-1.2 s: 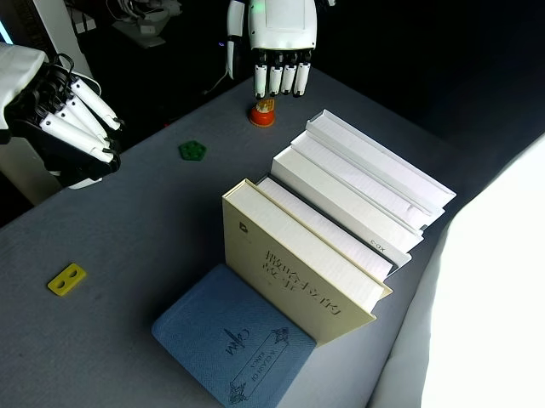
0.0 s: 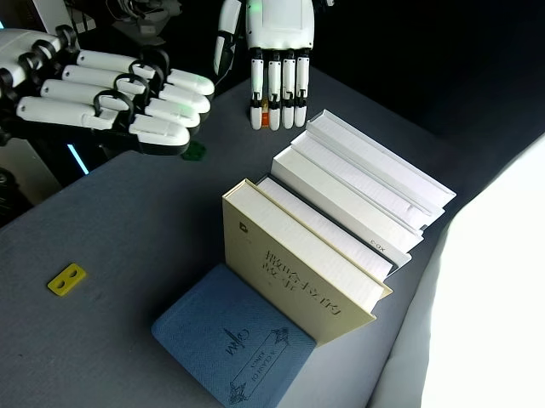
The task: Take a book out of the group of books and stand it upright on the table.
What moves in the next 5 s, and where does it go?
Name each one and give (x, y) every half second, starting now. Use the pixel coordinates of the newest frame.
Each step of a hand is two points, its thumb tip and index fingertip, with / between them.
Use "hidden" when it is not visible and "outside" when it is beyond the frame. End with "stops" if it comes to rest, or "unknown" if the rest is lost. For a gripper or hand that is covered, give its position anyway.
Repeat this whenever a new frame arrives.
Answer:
black hardcover book: (318, 236) (318, 236) (318, 236) (318, 236) (317, 236) (316, 235) (309, 231) (287, 218) (262, 203) (244, 197) (239, 203)
left robot hand: (10, 204)/(187, 142) (64, 216)/(250, 160) (99, 227)/(284, 173) (109, 238)/(291, 195) (109, 242)/(287, 201) (108, 243)/(287, 192) (93, 240)/(272, 178) (56, 230)/(235, 161) (19, 219)/(202, 140) (5, 217)/(196, 146) (3, 229)/(191, 160)

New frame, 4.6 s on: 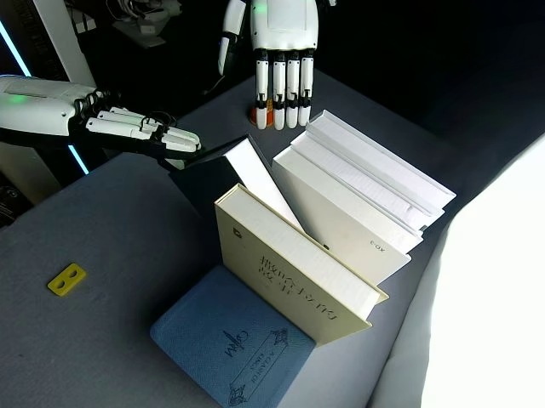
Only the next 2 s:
black hardcover book: (241, 196) (238, 205) (233, 219) stops
left robot hand: (3, 218)/(195, 150) (3, 231)/(190, 163) (2, 247)/(181, 204) (29, 225)/(137, 203) (57, 203)/(93, 203)
right robot hand: (222, 74)/(261, 128) (222, 74)/(261, 128) (222, 74)/(261, 129) (225, 75)/(262, 123) (229, 76)/(263, 117)

